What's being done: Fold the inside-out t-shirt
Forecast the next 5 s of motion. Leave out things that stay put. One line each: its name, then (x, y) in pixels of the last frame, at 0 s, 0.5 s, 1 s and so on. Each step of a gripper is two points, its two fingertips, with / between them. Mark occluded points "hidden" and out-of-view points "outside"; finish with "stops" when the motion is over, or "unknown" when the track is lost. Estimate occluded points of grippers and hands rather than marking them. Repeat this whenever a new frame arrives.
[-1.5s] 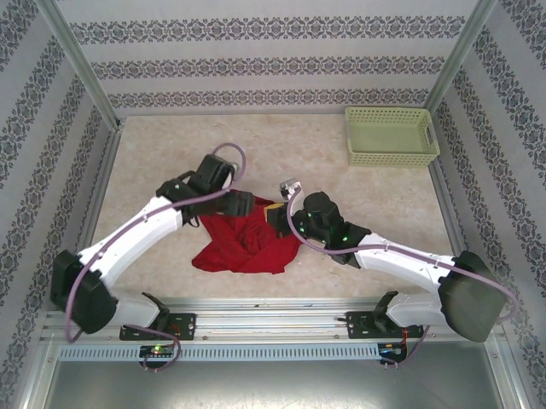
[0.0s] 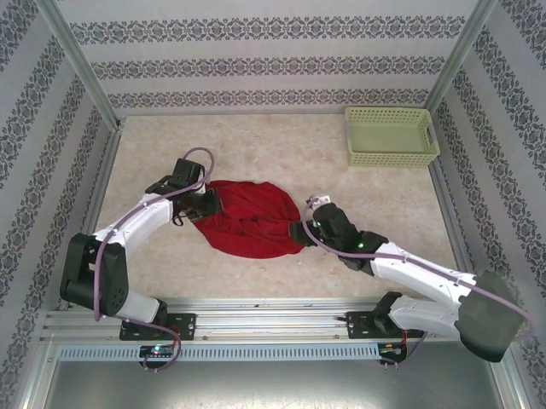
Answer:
red t-shirt: (251, 219) (253, 223) (256, 226) (258, 229) (259, 231) (259, 231) (260, 230) (259, 229) (258, 228) (257, 227) (266, 207)
robot's left gripper: (219, 208)/(219, 208) (221, 200)/(221, 200) (207, 189)/(207, 189) (205, 197)/(217, 194) (251, 224)/(269, 226) (265, 234)/(269, 234) (231, 212)/(231, 212) (223, 250)/(223, 250) (223, 252)/(224, 252) (221, 218)/(221, 218) (202, 149)/(202, 149)
robot's right gripper: (294, 226)/(315, 221) (259, 222)/(279, 214) (280, 216)/(280, 216) (305, 234)/(305, 234) (298, 233)/(298, 233) (299, 231)/(300, 231) (298, 228)/(306, 228) (282, 216)/(304, 211) (274, 239)/(291, 232) (287, 214)/(287, 214) (310, 172)/(310, 172)

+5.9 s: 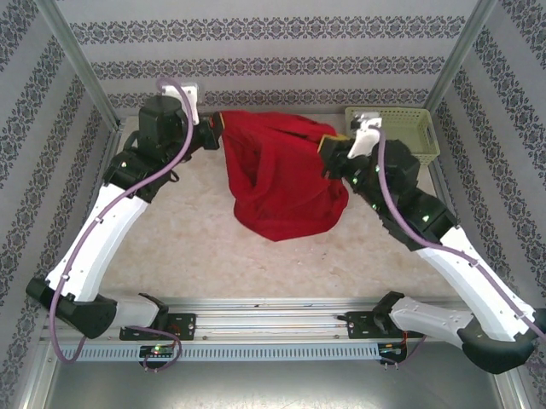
red t-shirt: (282, 173) (276, 199) (270, 222) (268, 220) (265, 219) stops
robot's left gripper: (218, 116)/(218, 116) (193, 199)/(199, 197) (221, 232)/(238, 232) (250, 241)/(253, 241) (237, 236)/(237, 236) (236, 242)/(252, 248) (254, 228)/(269, 233) (258, 217)/(258, 217) (261, 229)/(261, 229) stops
robot's right gripper: (323, 137)/(324, 137) (261, 224)/(278, 219) (282, 227)/(303, 223) (270, 225)/(283, 223) (291, 196)/(291, 196) (290, 204)/(290, 204) (275, 212)/(275, 212) (295, 204)/(295, 204) (292, 201)/(305, 199) (281, 230)/(293, 229) (270, 229)/(280, 228)

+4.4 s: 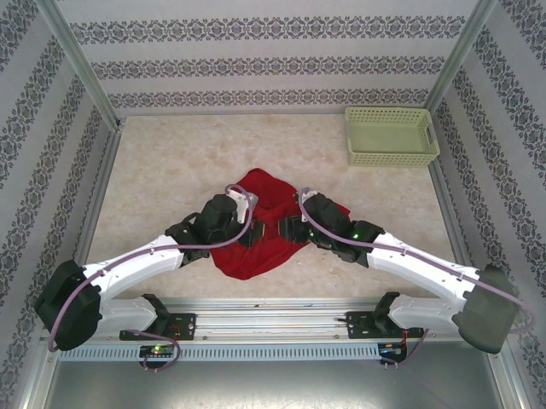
robot's left gripper: (263, 227)/(263, 227) (264, 226)/(264, 226) (258, 222)/(258, 222) (246, 221)/(257, 222) (257, 233)/(265, 236) (270, 235)/(270, 235) (283, 239)/(283, 239) (282, 237)/(282, 237) (281, 238)/(281, 238) (271, 230)/(271, 230) (269, 229)/(269, 229)
robot's right gripper: (282, 225)/(294, 223) (271, 230)/(282, 229) (273, 226)/(273, 226) (280, 218)/(280, 218) (286, 217)/(286, 217) (319, 214)/(319, 214) (324, 218)/(339, 221) (299, 235)/(310, 238) (297, 229)/(304, 231) (305, 224)/(305, 224) (329, 233)/(329, 233)

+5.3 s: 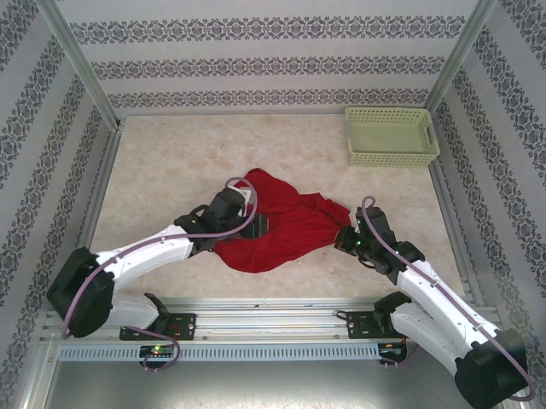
red t-shirt: (272, 222) (272, 222) (270, 209) (268, 211) (267, 213) (267, 213) (267, 213) (268, 213) (271, 213) (281, 210) (276, 213)
robot's left gripper: (254, 222)/(265, 223) (240, 237)/(250, 236) (222, 189)/(222, 189) (207, 209)/(207, 209) (210, 196)/(210, 196) (212, 198)/(212, 198) (213, 199)/(213, 199) (212, 201)/(212, 201) (216, 199)/(217, 199) (266, 194)/(267, 194) (217, 197)/(241, 195)
robot's right gripper: (339, 237)/(339, 237) (345, 237)/(345, 237) (349, 213)/(349, 213) (339, 234)/(339, 234) (323, 217)/(337, 222) (302, 237)/(313, 240) (301, 230)/(307, 231) (313, 215)/(313, 215) (329, 207)/(329, 207) (364, 202)/(364, 202) (325, 216)/(347, 222)

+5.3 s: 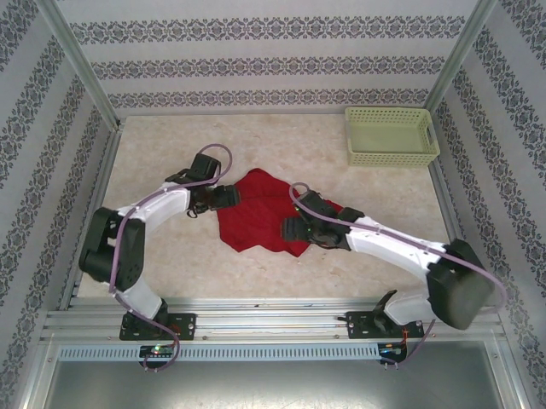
red t-shirt: (272, 215) (271, 205) (275, 204) (275, 204) (274, 203) (273, 202) (275, 202) (279, 201) (277, 208) (272, 224) (270, 234)
robot's left gripper: (212, 205)/(234, 200) (229, 204)/(229, 204) (252, 217)/(252, 217) (265, 191)/(265, 191) (268, 187)/(268, 187) (286, 165)/(287, 165) (249, 200)/(273, 208) (256, 213)/(264, 216) (238, 174)/(239, 174) (233, 209)/(243, 212) (267, 216)/(280, 220)
robot's right gripper: (288, 230)/(314, 231) (294, 220)/(307, 222) (292, 202)/(314, 204) (273, 243)/(298, 238) (265, 226)/(275, 224) (316, 198)/(316, 198) (323, 201)/(323, 201) (325, 198)/(325, 198) (345, 188)/(345, 188) (318, 210)/(318, 210) (315, 204)/(315, 204)

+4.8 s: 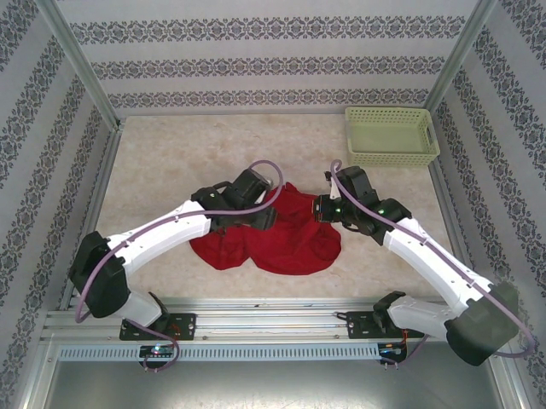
robot's left gripper: (255, 212)/(269, 216) (275, 217)/(290, 221) (273, 207)/(287, 211) (278, 206)/(278, 206) (289, 198)/(289, 198) (284, 248)/(284, 248) (271, 243)/(286, 253) (254, 238)/(267, 244) (256, 238)/(268, 242) (262, 242)/(268, 244) (259, 234)/(260, 234)
robot's right gripper: (315, 206)/(315, 206) (317, 204)/(317, 204) (317, 207)/(317, 207) (322, 205)/(322, 205) (325, 209)/(325, 209) (329, 221)/(329, 221) (327, 220)/(331, 220) (298, 236)/(317, 235) (291, 248)/(292, 248) (291, 238)/(291, 238) (318, 260)/(318, 260)

